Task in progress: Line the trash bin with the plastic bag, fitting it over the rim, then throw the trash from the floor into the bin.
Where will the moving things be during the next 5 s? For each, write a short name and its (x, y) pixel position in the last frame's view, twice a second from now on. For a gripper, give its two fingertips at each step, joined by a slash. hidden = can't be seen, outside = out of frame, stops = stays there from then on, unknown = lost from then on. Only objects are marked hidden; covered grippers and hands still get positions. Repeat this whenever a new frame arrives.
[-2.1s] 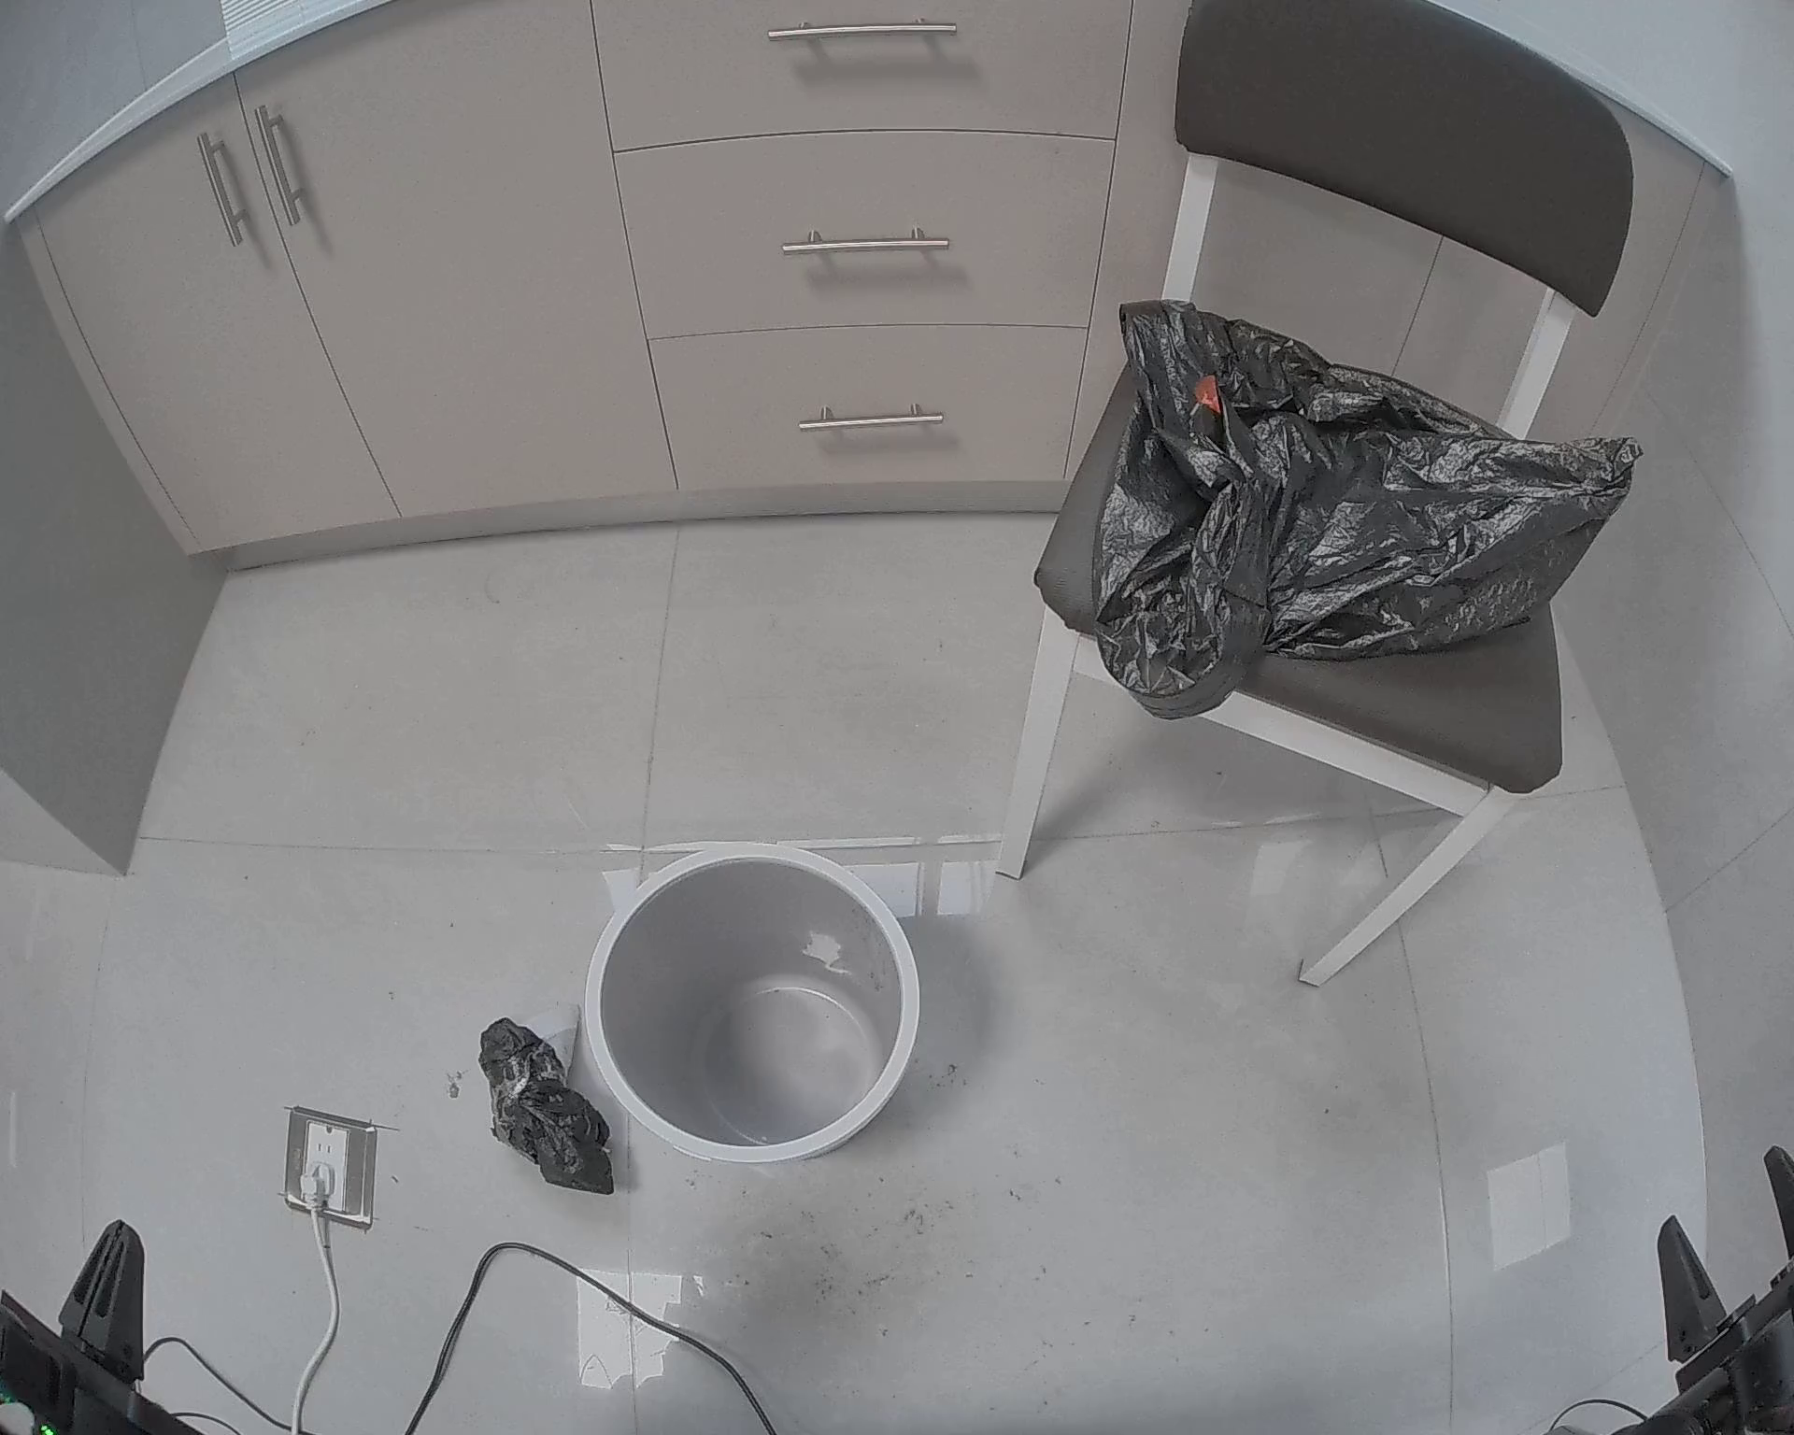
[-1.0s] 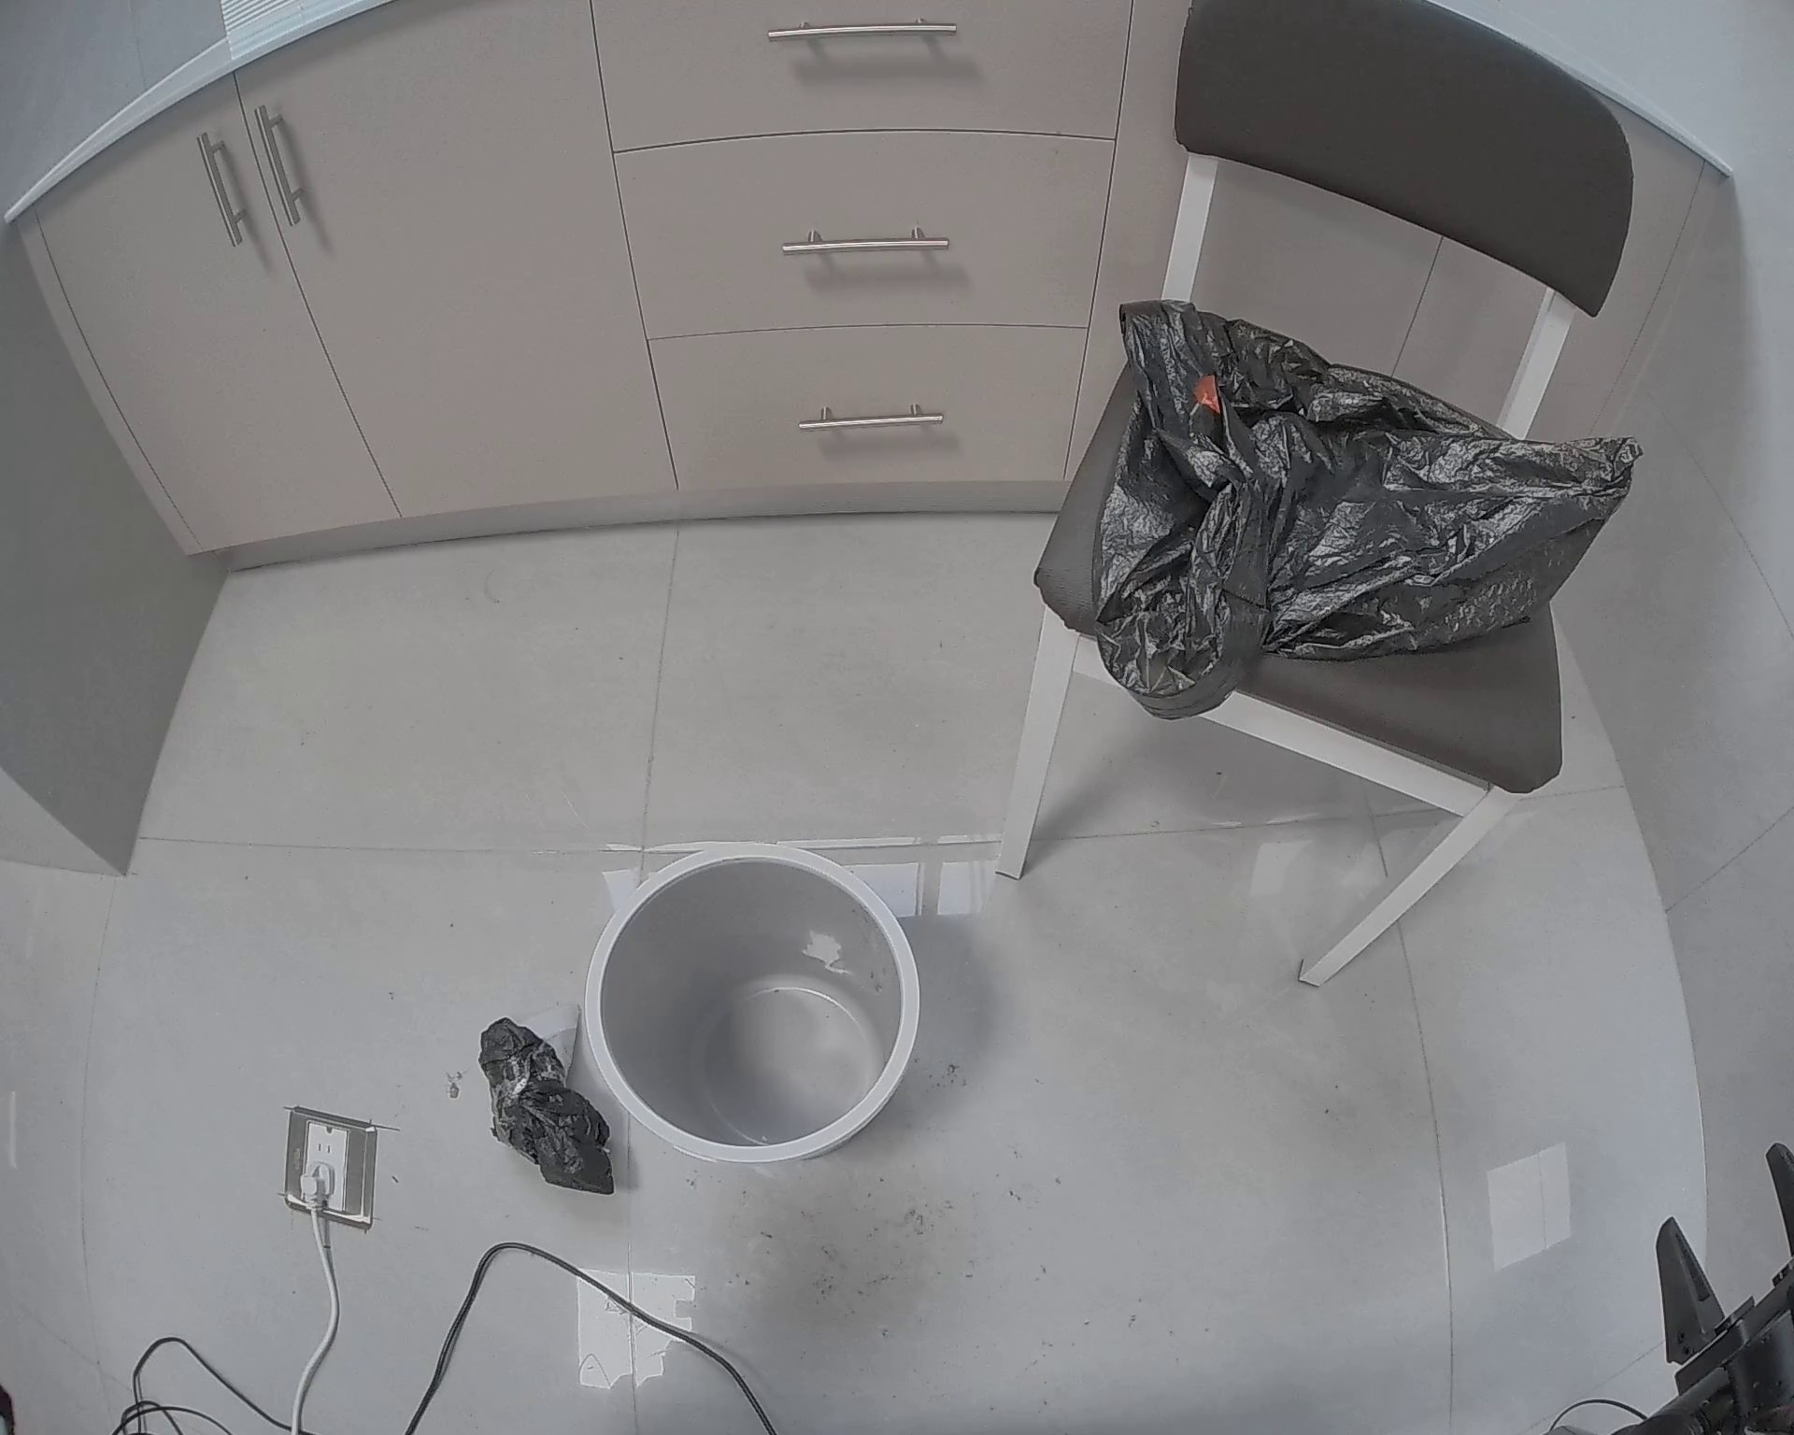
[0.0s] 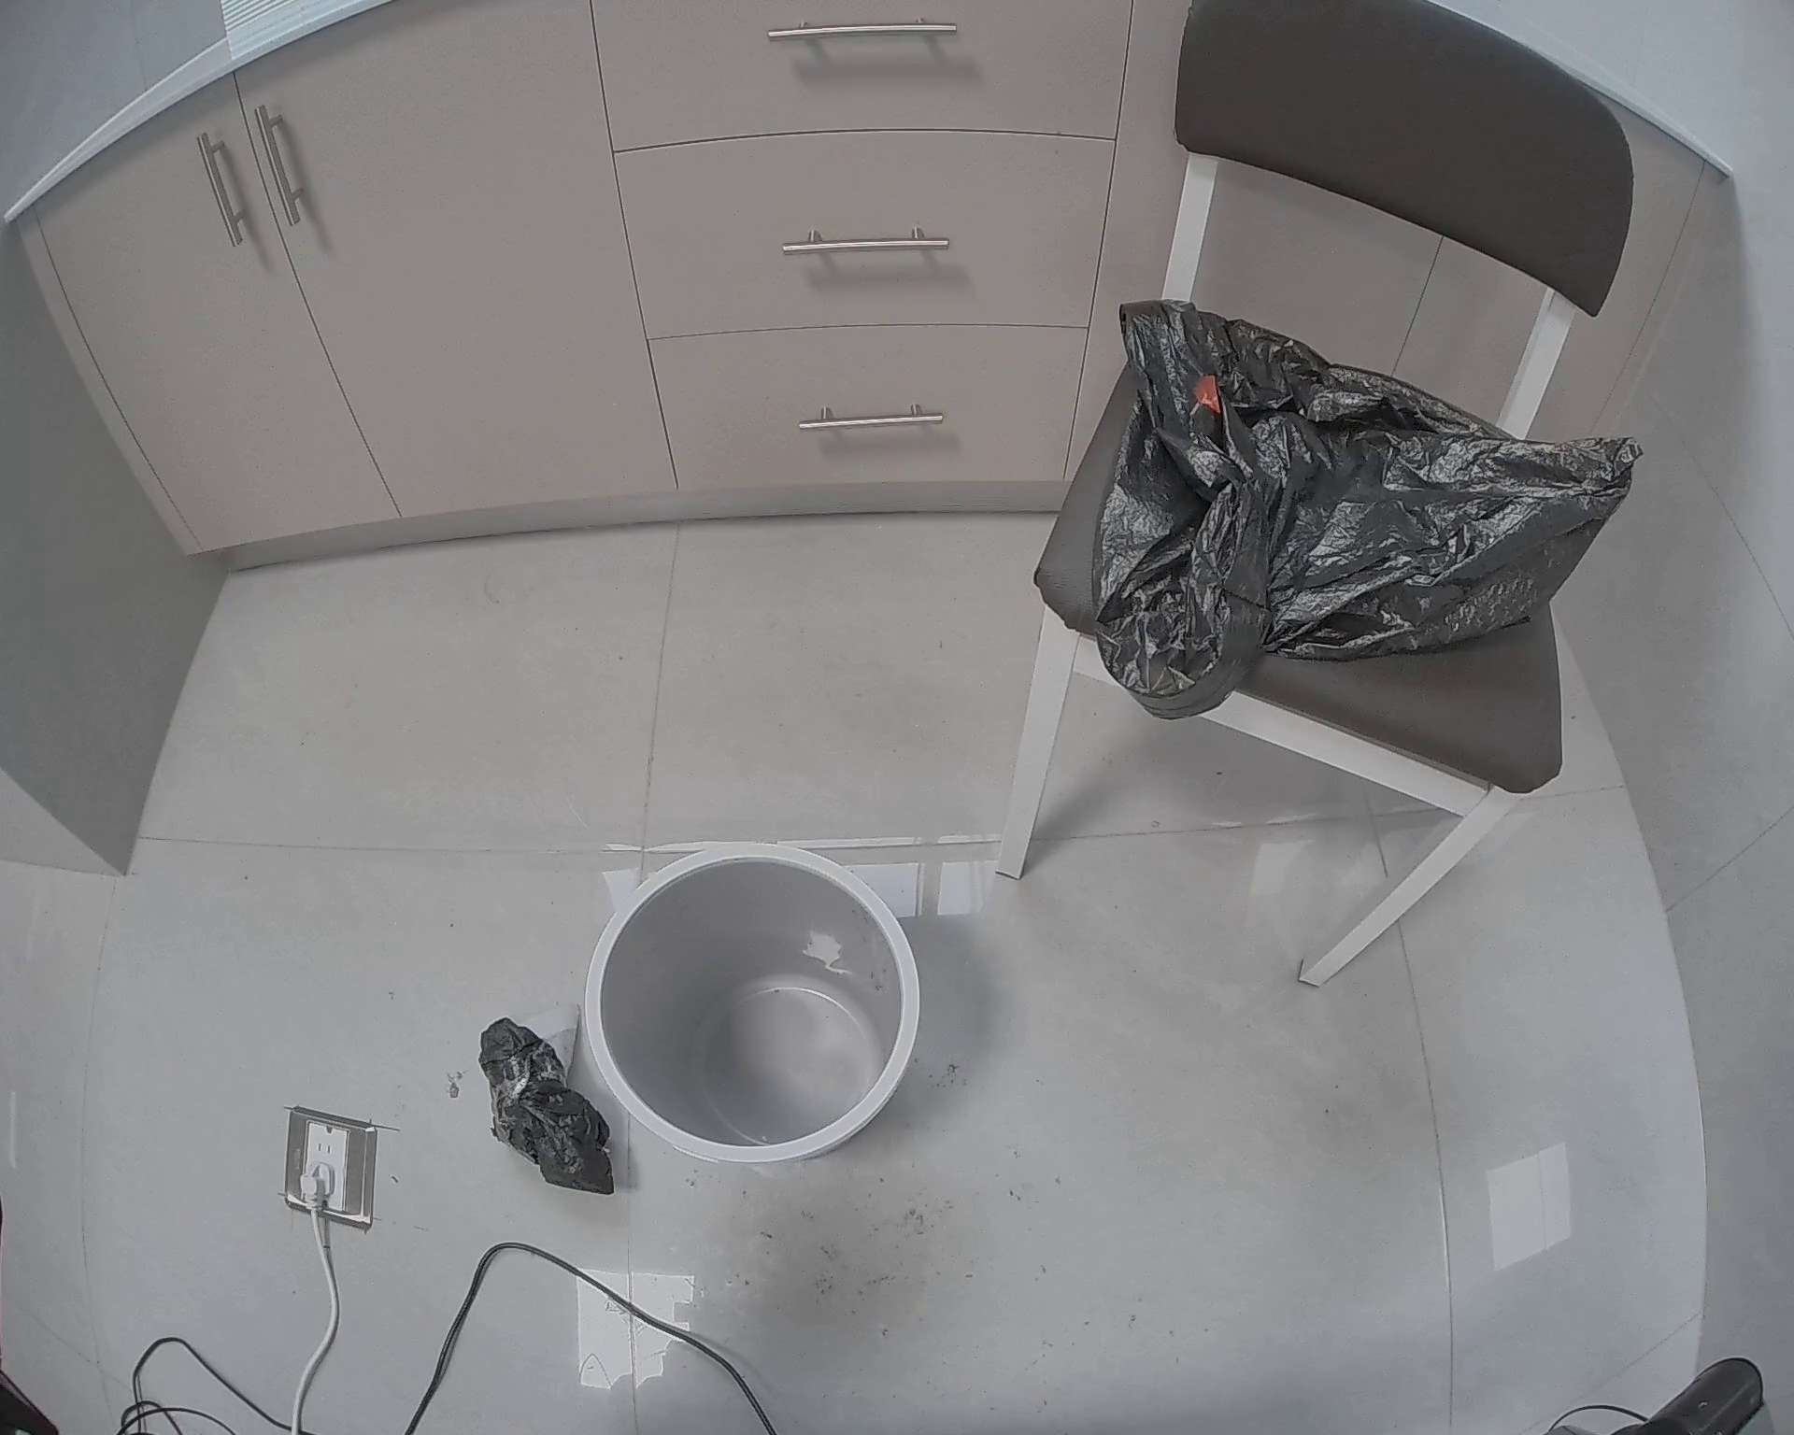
black plastic trash bag: (1329, 510) (1329, 510) (1329, 510) (1329, 510) (1329, 510) (1329, 510) (1329, 510) (1329, 510) (1319, 508) (1310, 505) (1256, 505)
robot's left gripper: outside outside/(25, 1103) (27, 762)/(117, 683) (104, 806)/(221, 733) (144, 799)/(271, 733) (158, 817)/(288, 759) (165, 824)/(296, 769) (167, 832)/(298, 779) (166, 821)/(296, 764) stops
robot's right gripper: outside outside (1402, 315)/(1546, 387) (1158, 503)/(1328, 589) (1134, 595)/(1283, 689) (1124, 582)/(1263, 686) (1145, 611)/(1272, 717) (1150, 585)/(1272, 690) (1212, 645)/(1224, 655) (1239, 630)/(1245, 635) (1139, 556)/(1143, 562)

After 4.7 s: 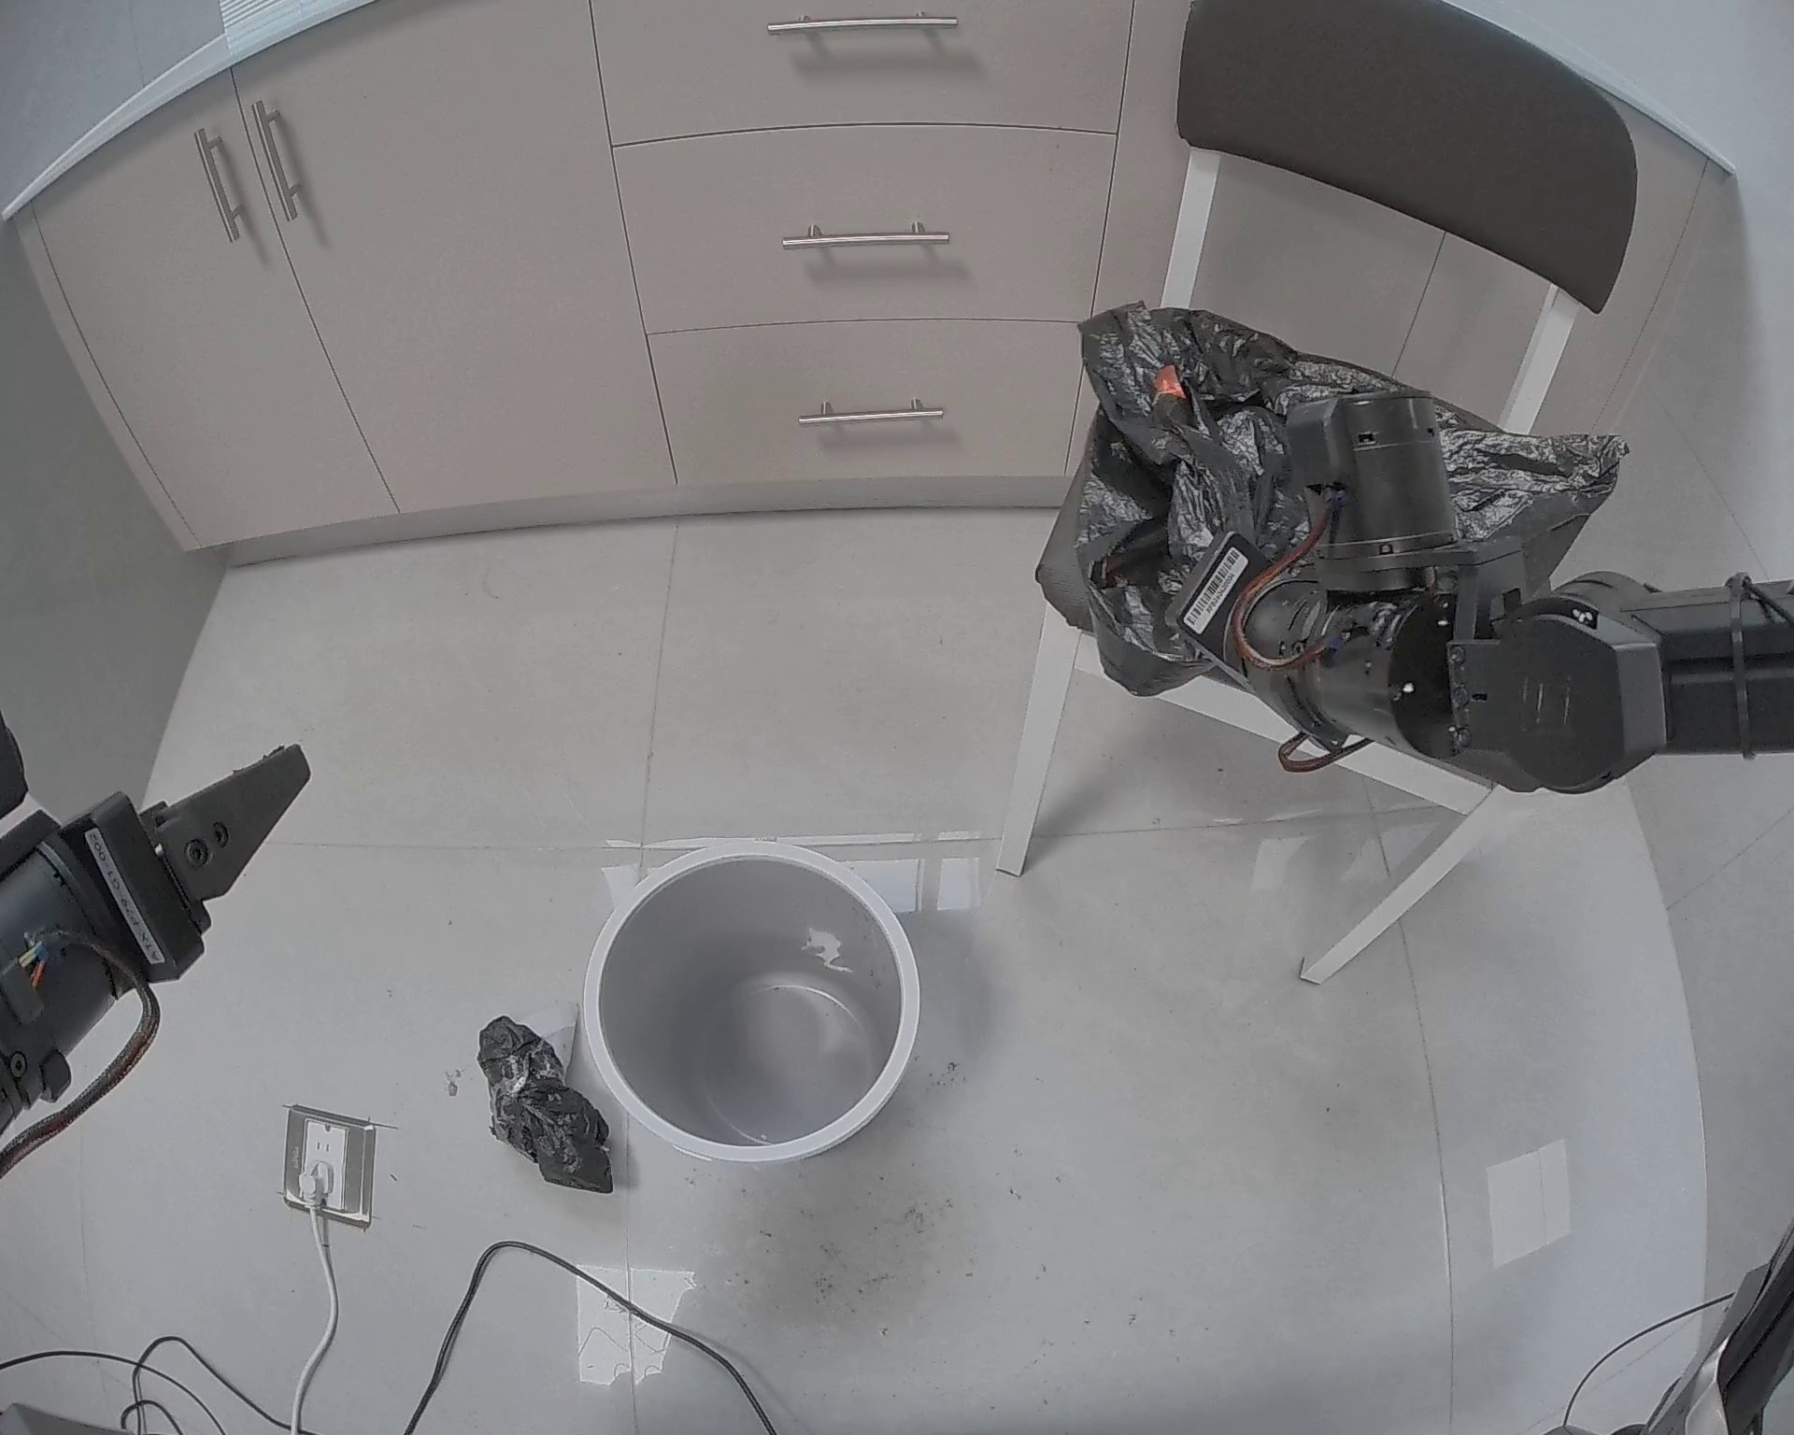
black plastic trash bag: (1306, 505) (1222, 505) (1185, 545) (1188, 511) (1225, 420) (1247, 448) (1259, 444) (1269, 440) (1278, 440) (1273, 450) (1259, 463)
robot's left gripper: (171, 820)/(300, 767) (183, 817)/(302, 768) (348, 757)/(485, 714) (632, 799)/(804, 791) (688, 797)/(845, 773) (649, 705)/(779, 626) (673, 727)/(795, 647) (736, 736)/(865, 672) (761, 715)/(888, 651) (776, 686)/(901, 607) (867, 671)/(872, 666)
robot's right gripper: (1205, 623)/(1211, 628) (1149, 539)/(1153, 545) (1265, 573)/(1266, 580) (1324, 386)/(1323, 396) (1375, 216)/(1373, 229) (1441, 201)/(1436, 215) (1447, 177)/(1442, 192) (1451, 188)/(1446, 203) (1474, 183)/(1468, 199) stops

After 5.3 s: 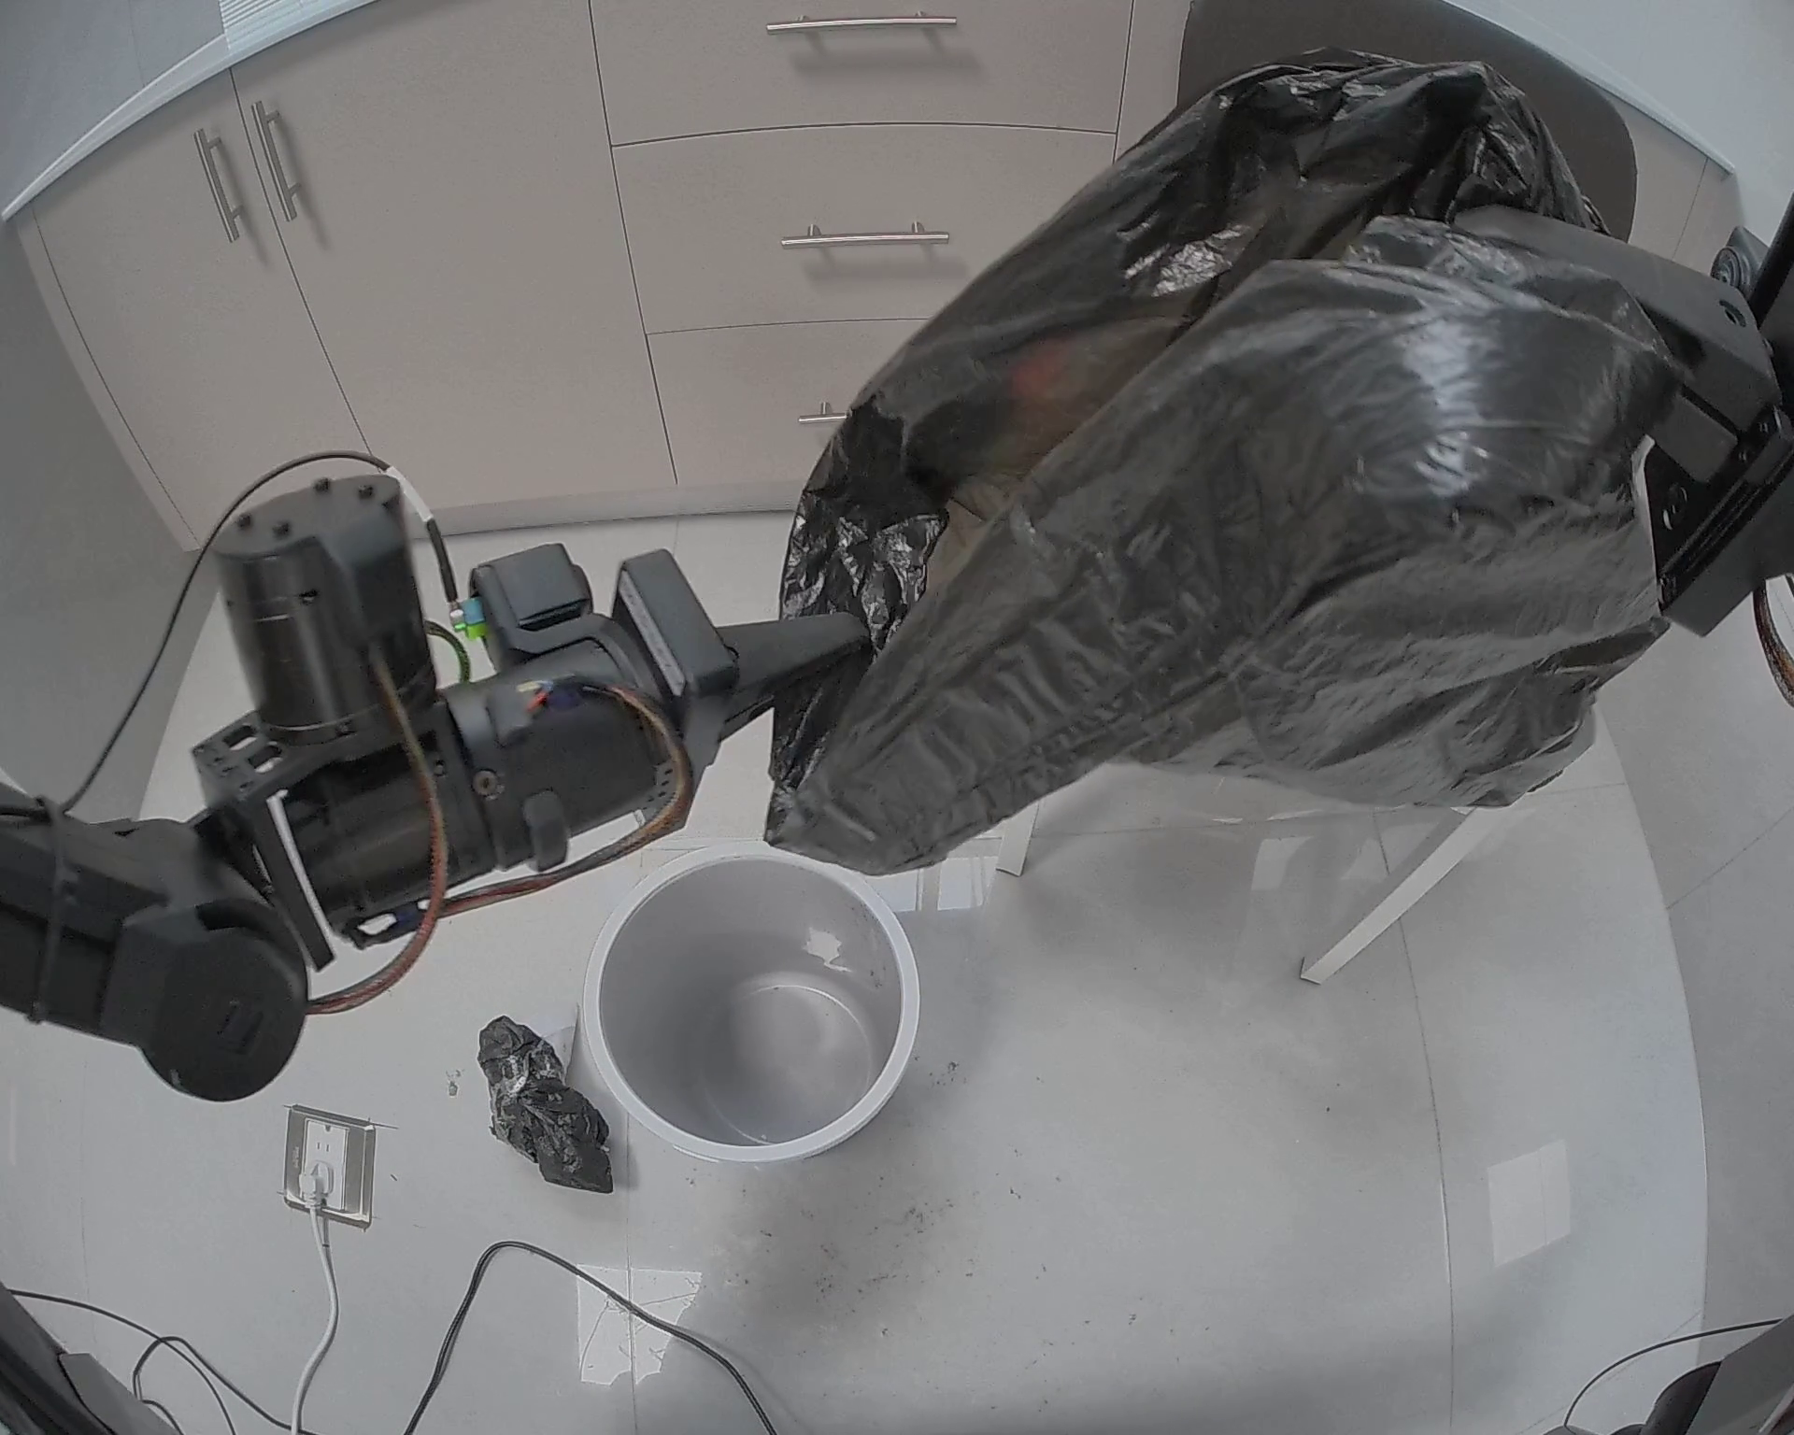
black plastic trash bag: (1242, 479) (1021, 600) (842, 710) (731, 846) (712, 888) (678, 905) (645, 922) (633, 948) (614, 983) (593, 1020) (602, 1024)
robot's left gripper: (854, 642)/(857, 635) (596, 663)/(594, 654) (431, 701)/(427, 691) (404, 751)/(401, 742) (468, 806)/(466, 798) (479, 828)/(478, 821) (491, 817)/(491, 811) (490, 846)/(490, 840) (509, 857)/(509, 852) (494, 886)/(494, 880) (459, 903)/(459, 898)
robot's right gripper: (1471, 220)/(1464, 237) (1371, 380)/(1366, 396) (1191, 523)/(1188, 534) (965, 747)/(967, 753) (899, 785)/(902, 790) (804, 851)/(808, 854) (744, 907)/(749, 909) (710, 966)/(715, 968) (687, 1004)/(692, 1006) (597, 1133)/(604, 1134) (582, 1133)/(588, 1133)

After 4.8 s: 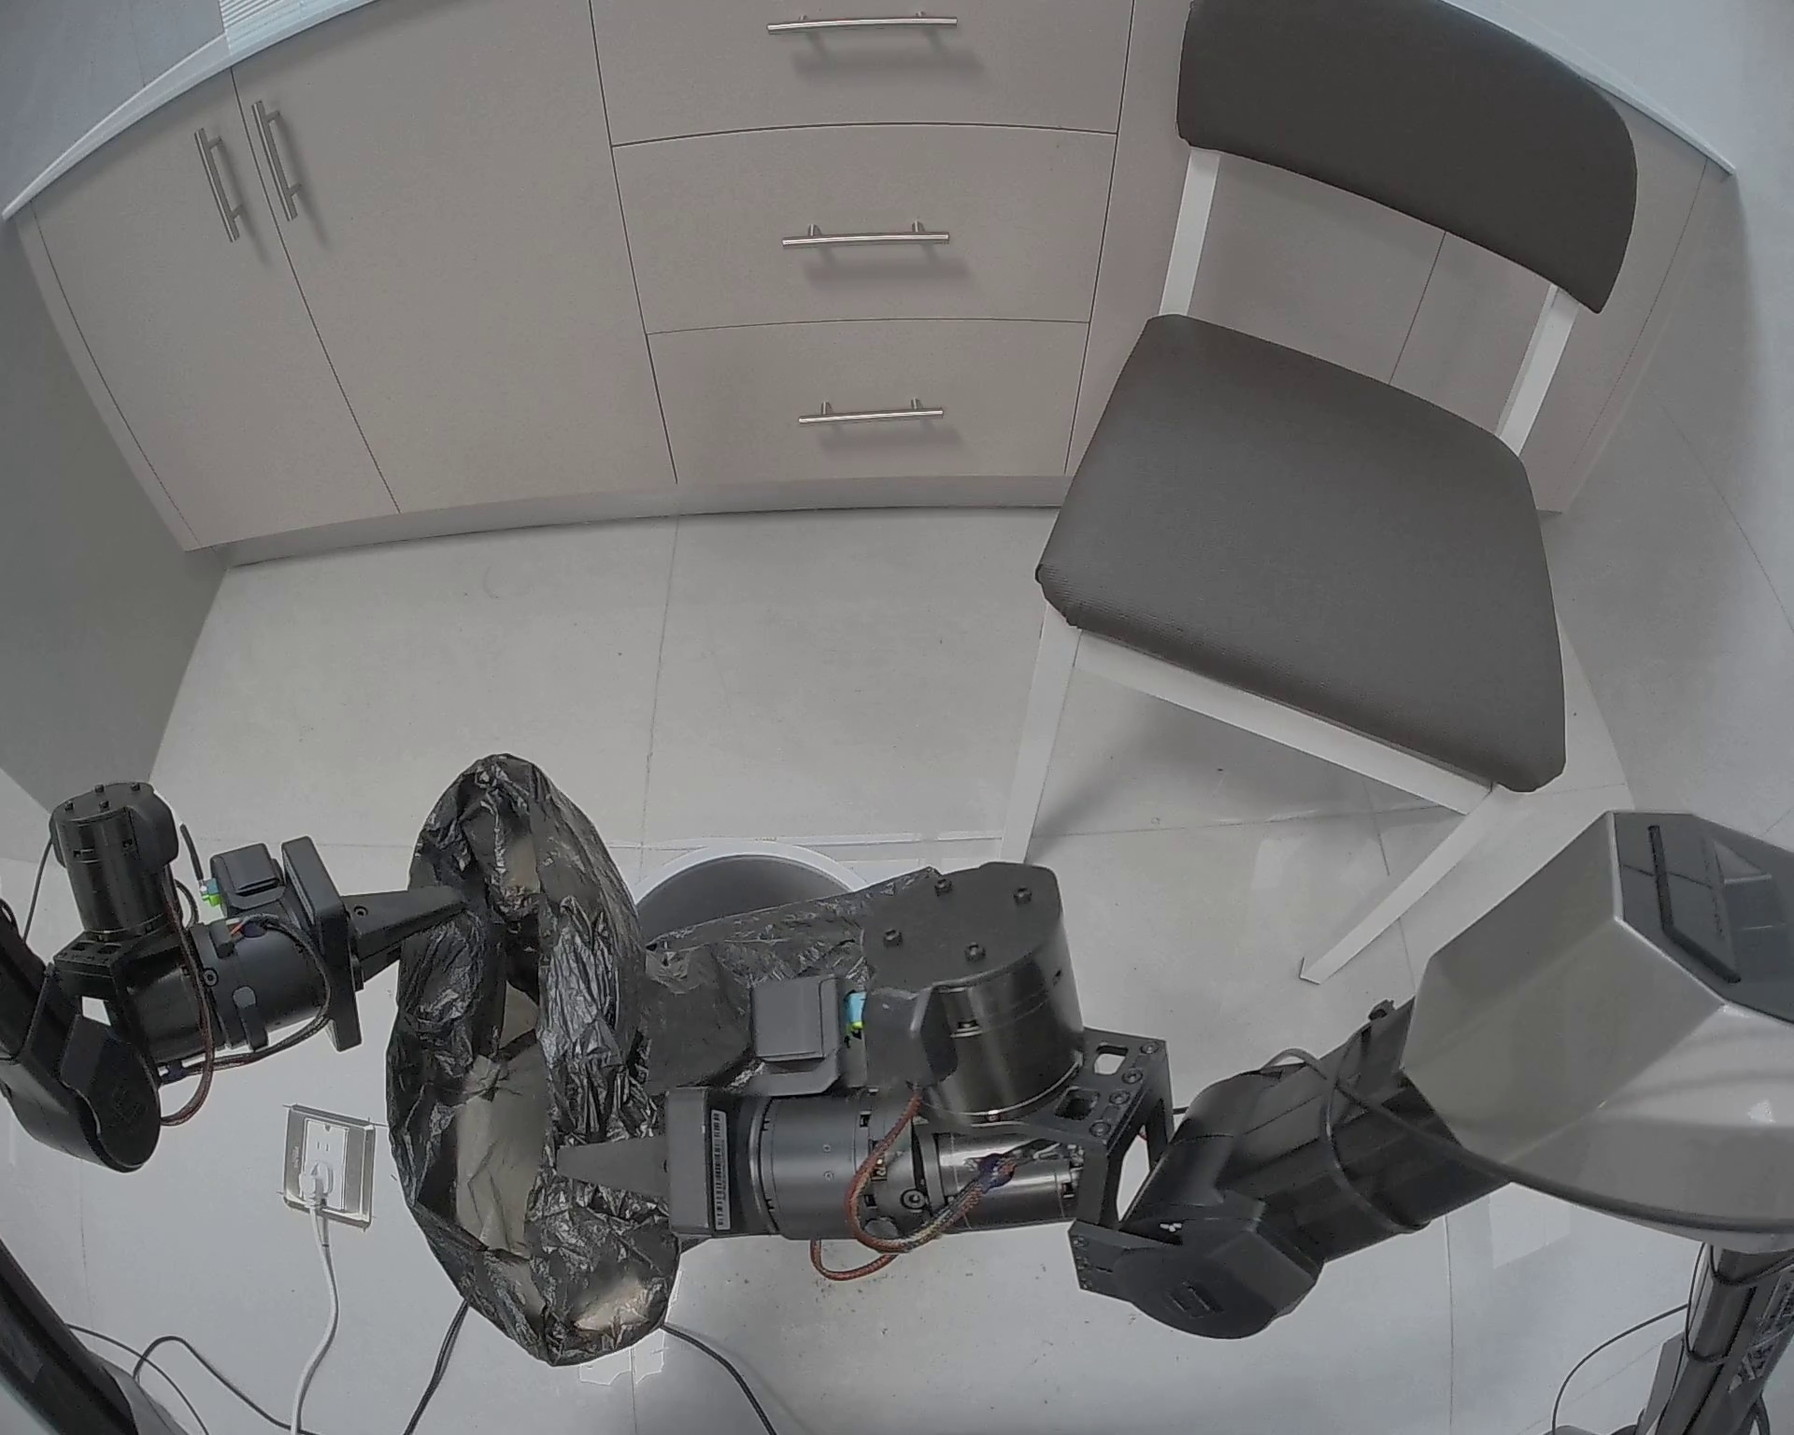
black plastic trash bag: (580, 1043) (635, 995) (673, 965) (685, 970) (695, 991) (705, 1004) (711, 1021) (714, 1032) stops
robot's left gripper: (457, 907)/(457, 902) (499, 874)/(500, 869) (554, 890)/(557, 887) (535, 909)/(538, 907) (552, 929)/(556, 928) (551, 917)/(555, 916) stops
robot's right gripper: (559, 1161)/(565, 1161) (662, 1044)/(667, 1045) (745, 942)/(750, 943) (765, 962)/(771, 961) (730, 1073)/(738, 1071) (779, 1072)/(787, 1070) (797, 1177)/(804, 1174) (741, 1181)/(829, 1146) (715, 1091)/(872, 1042) (778, 804)/(930, 800) (856, 827)/(991, 827)

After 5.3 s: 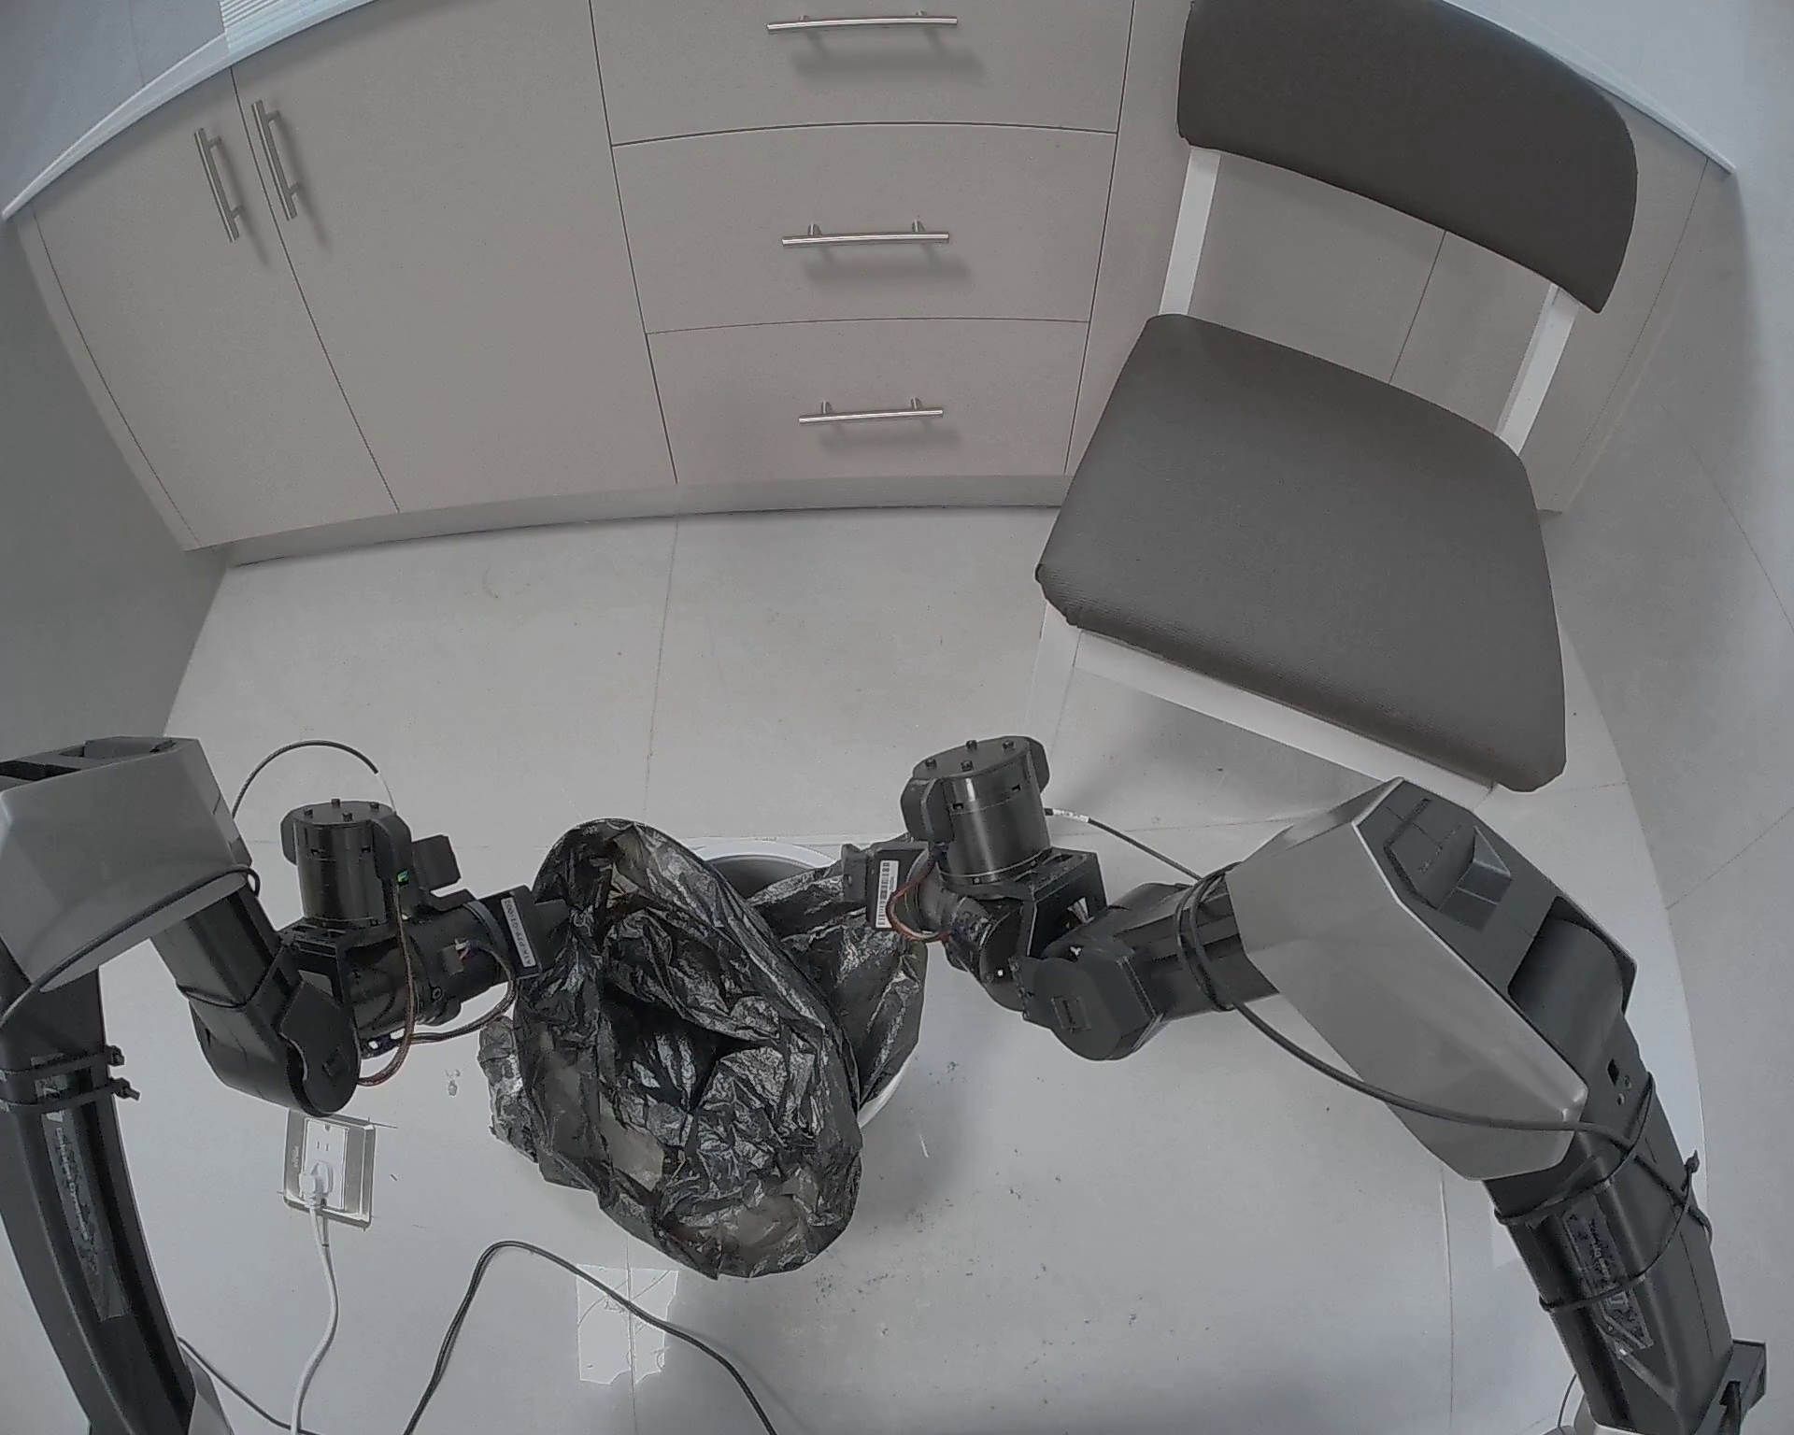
white round trash bin: (751, 1001) (751, 1001) (751, 1001) (751, 1001) (751, 1001) (751, 1001) (763, 999) (782, 997) stops
robot's left gripper: (561, 913)/(566, 912) (563, 908)/(567, 907) (574, 907)/(578, 906) (570, 898)/(574, 897) (569, 899)/(574, 897) (572, 900)/(577, 899) (574, 902)/(579, 901) (574, 899)/(578, 898) (577, 890)/(581, 888) (587, 858)/(592, 856) (643, 850)/(647, 847)
robot's right gripper: (852, 848)/(985, 847) (832, 887)/(963, 883) (862, 895)/(914, 893) (858, 896)/(864, 896) (781, 950)/(787, 949) (836, 932)/(842, 932) (847, 974)/(853, 974) (785, 944)/(907, 938) (758, 867)/(899, 874) (757, 975)/(904, 957) (774, 981)/(918, 952)

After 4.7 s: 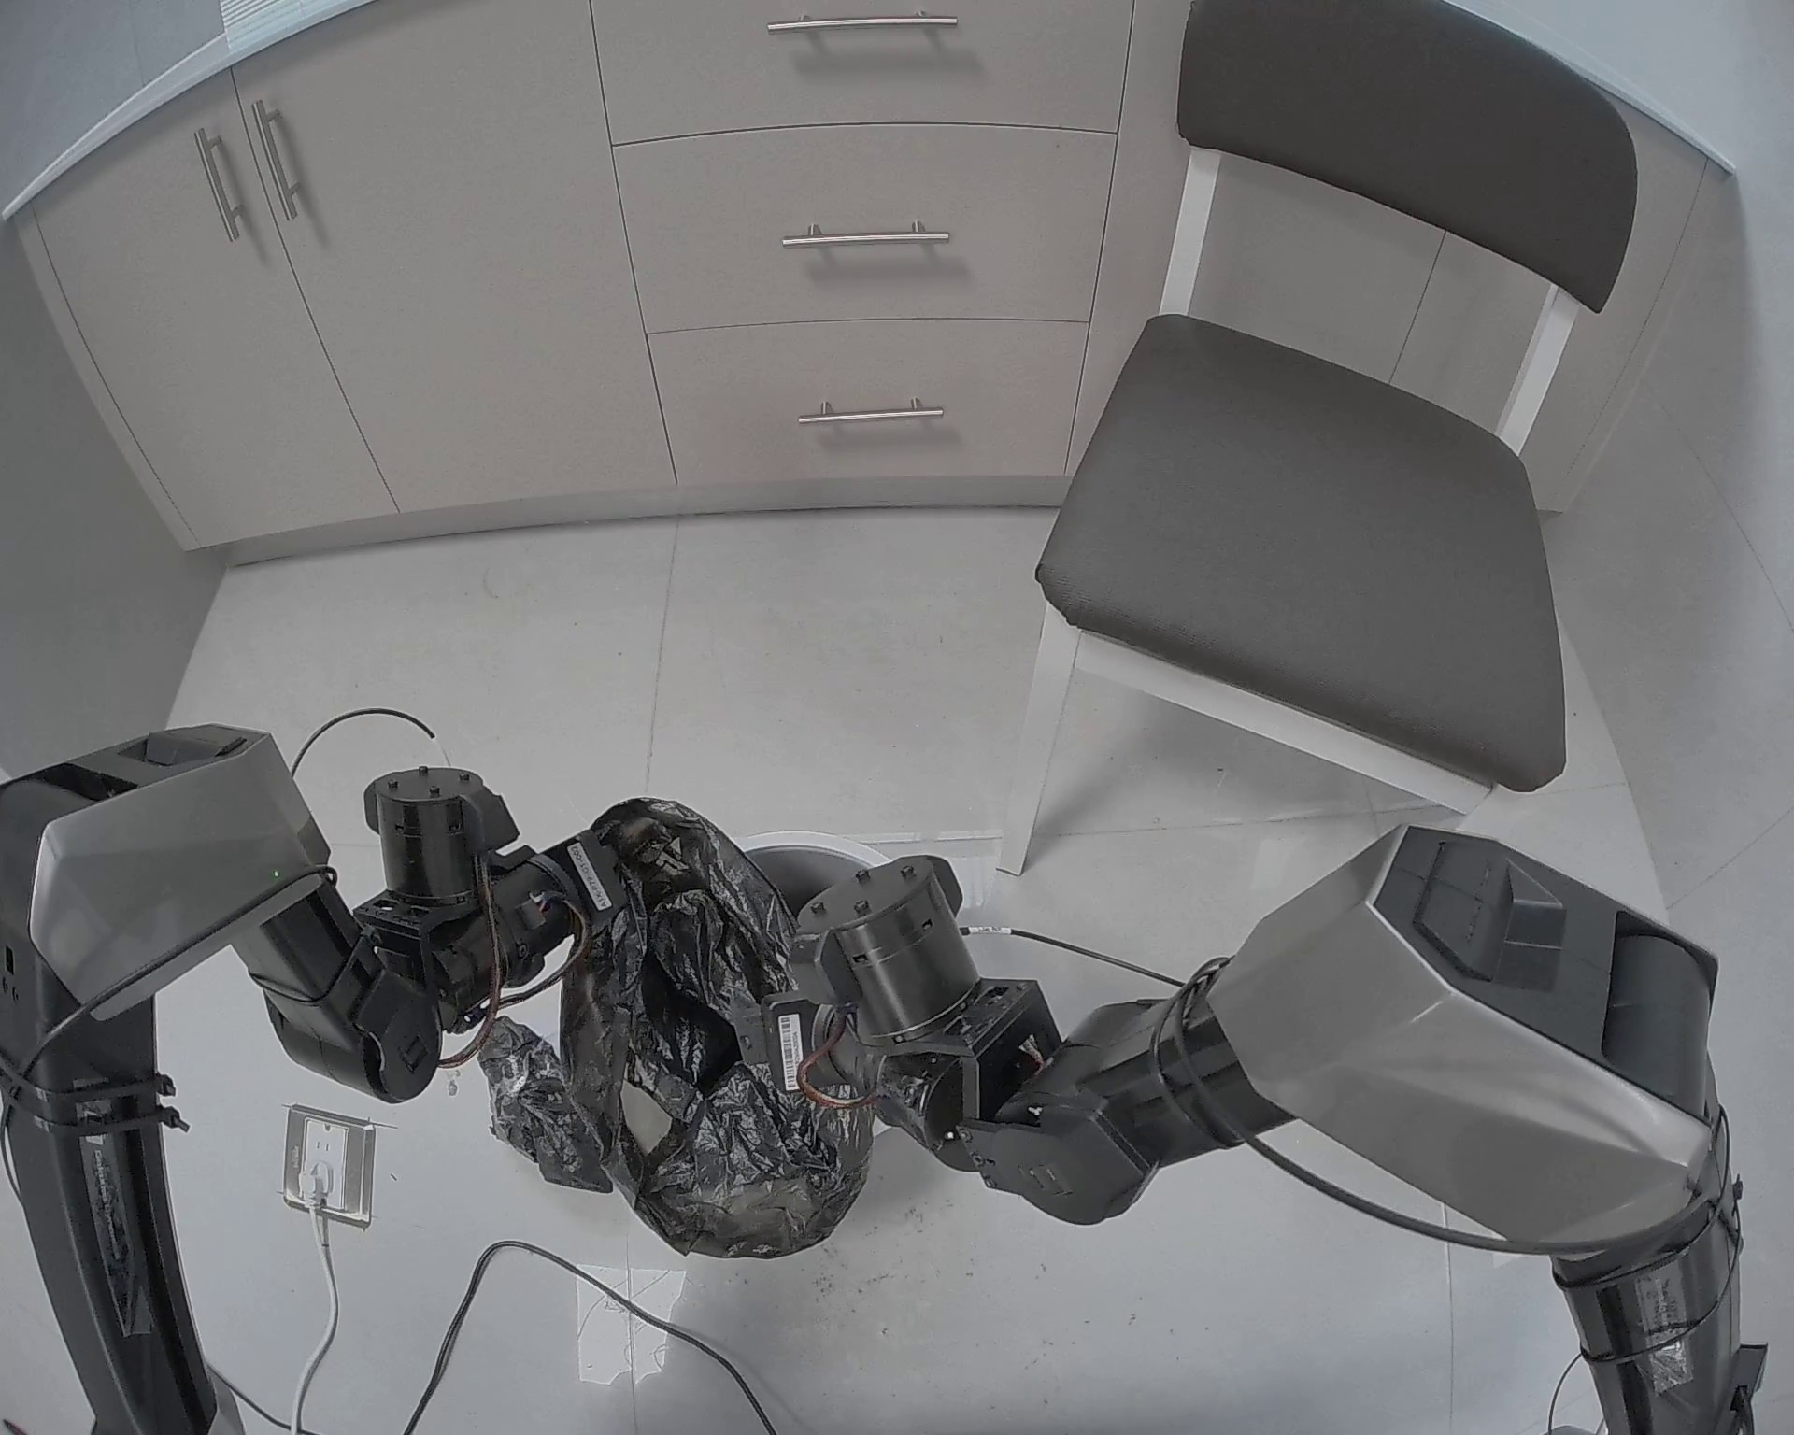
black plastic trash bag: (718, 1029) (734, 1017) (754, 1003) (768, 1003) (780, 998) (792, 1007) (801, 1005) (807, 1002) (810, 1003) (796, 1003) (790, 1009)
white round trash bin: (782, 992) (782, 992) (785, 992) (793, 992) (791, 992) (798, 998) (808, 997) (815, 996) (818, 998) (804, 998) (799, 1003)
robot's left gripper: (608, 859)/(613, 857) (650, 837)/(655, 834) (657, 829)/(662, 827) (674, 837)/(679, 835) (681, 842)/(686, 840) (690, 847)/(694, 845) (691, 847)/(696, 845) (690, 845)/(694, 843) (665, 862)/(670, 860) (631, 874)/(636, 873) (608, 893)/(613, 891)
robot's right gripper: (744, 996)/(891, 970) (818, 947)/(958, 923) (896, 898)/(1033, 884) (929, 889)/(1064, 878) (961, 873)/(1095, 865) (979, 931)/(1112, 917) (985, 942)/(1120, 927) (981, 889)/(1112, 875) (965, 892)/(1095, 880) (929, 879)/(1061, 867) (922, 876)/(1054, 865)

